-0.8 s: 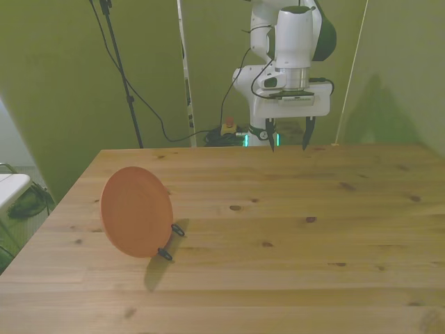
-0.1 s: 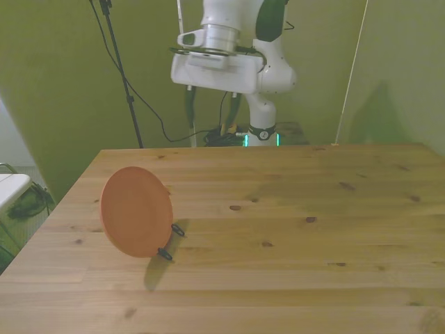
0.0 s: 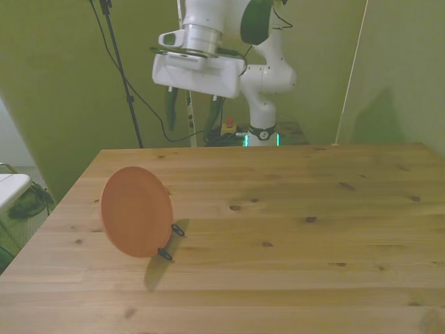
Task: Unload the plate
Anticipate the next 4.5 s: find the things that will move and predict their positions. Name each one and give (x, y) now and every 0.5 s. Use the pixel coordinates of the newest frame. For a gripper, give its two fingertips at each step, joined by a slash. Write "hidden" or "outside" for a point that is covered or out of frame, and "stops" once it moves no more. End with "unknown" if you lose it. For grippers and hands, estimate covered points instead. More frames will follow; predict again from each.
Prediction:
orange plate: (136, 212) (136, 212) (135, 211) (135, 211) (135, 211) (135, 211) (138, 210) (172, 196) (299, 173) (325, 179)
gripper: (183, 126)/(214, 133) (126, 136)/(156, 148) (99, 148)/(127, 165) (96, 162)/(124, 179) (99, 167)/(129, 185) (111, 175)/(128, 185) (116, 176)/(119, 178) (128, 160)/(128, 160) (297, 157)/(297, 157) (282, 172)/(282, 172)

